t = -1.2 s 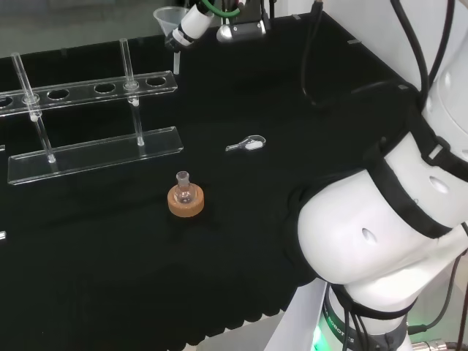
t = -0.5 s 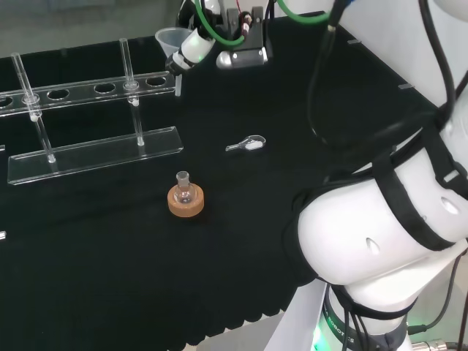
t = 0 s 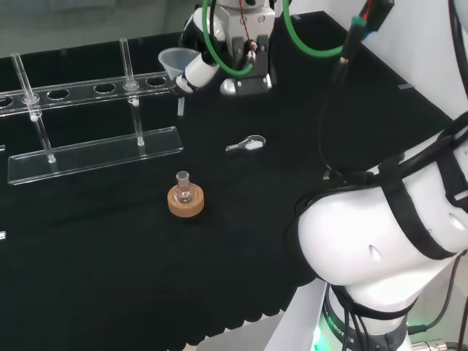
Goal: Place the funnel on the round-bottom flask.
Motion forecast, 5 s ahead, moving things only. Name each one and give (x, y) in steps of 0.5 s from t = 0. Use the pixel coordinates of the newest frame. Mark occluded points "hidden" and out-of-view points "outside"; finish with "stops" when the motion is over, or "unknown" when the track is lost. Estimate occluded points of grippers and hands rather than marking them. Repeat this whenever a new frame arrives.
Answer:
translucent plastic funnel: (178, 72) (183, 92) (188, 110) (186, 121) (179, 128) (174, 135) (175, 138) (178, 145) (179, 150) (180, 155) (181, 158)
robot's hand: (189, 72) (193, 93) (196, 112) (198, 123) (186, 128) (183, 135) (183, 137) (185, 143) (186, 149) (187, 155) (187, 157)

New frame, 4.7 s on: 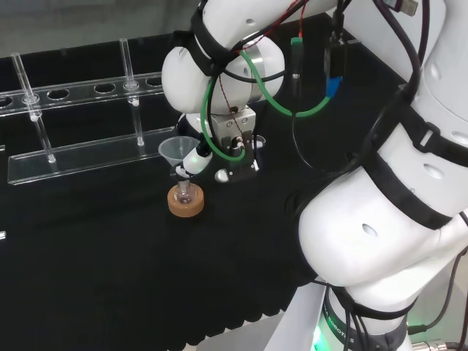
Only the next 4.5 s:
robot's hand: (187, 156) (186, 157) (186, 162) (179, 168) (179, 165) (184, 164) (184, 164) (179, 156) (162, 145) (173, 109)

